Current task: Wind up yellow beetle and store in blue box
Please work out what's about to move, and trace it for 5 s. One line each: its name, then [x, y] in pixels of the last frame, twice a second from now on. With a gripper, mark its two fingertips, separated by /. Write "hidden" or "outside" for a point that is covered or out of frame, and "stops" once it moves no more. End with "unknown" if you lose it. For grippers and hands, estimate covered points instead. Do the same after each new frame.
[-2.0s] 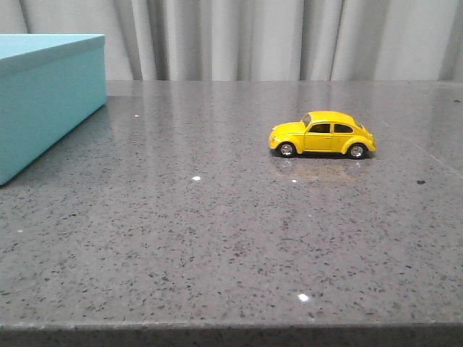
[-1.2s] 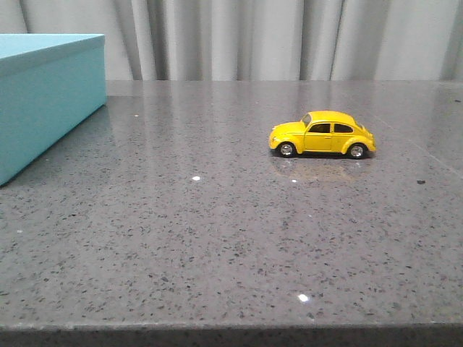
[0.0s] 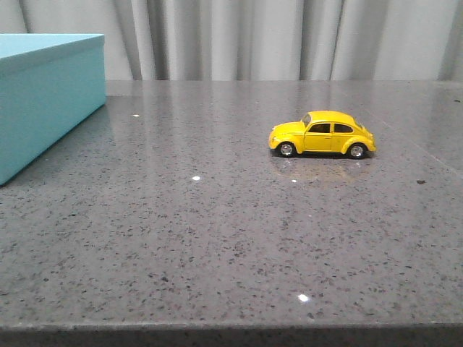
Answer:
yellow toy beetle car: [323, 134] [323, 134] [323, 134] [323, 134] [323, 134] [323, 134] [327, 134] [367, 135] [329, 134] [225, 132] [136, 130]
robot's right gripper: outside outside outside [373, 11]/[420, 25] [297, 76]/[347, 88] [291, 97]/[340, 108] [291, 111]/[339, 121] [326, 117]/[377, 122] [388, 112]/[441, 108] [391, 4]/[449, 6] [420, 35]/outside

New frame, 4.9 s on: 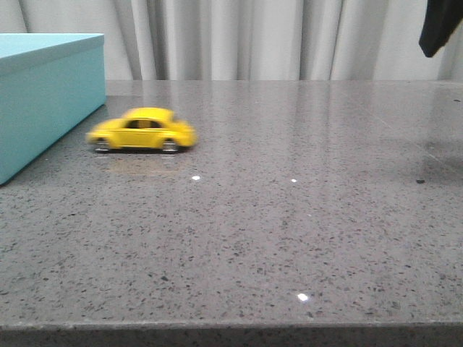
yellow toy beetle car: [142, 130] [115, 129] [115, 129] [115, 129] [115, 129] [116, 128] [116, 128] [129, 1] hidden hidden hidden
robot's left gripper: outside outside outside [125, 18]/[132, 36] [127, 94]/[130, 114] [129, 111]/[131, 127] [130, 106]/[132, 118] outside outside outside outside
robot's right gripper: [413, 36]/outside outside outside outside outside stops

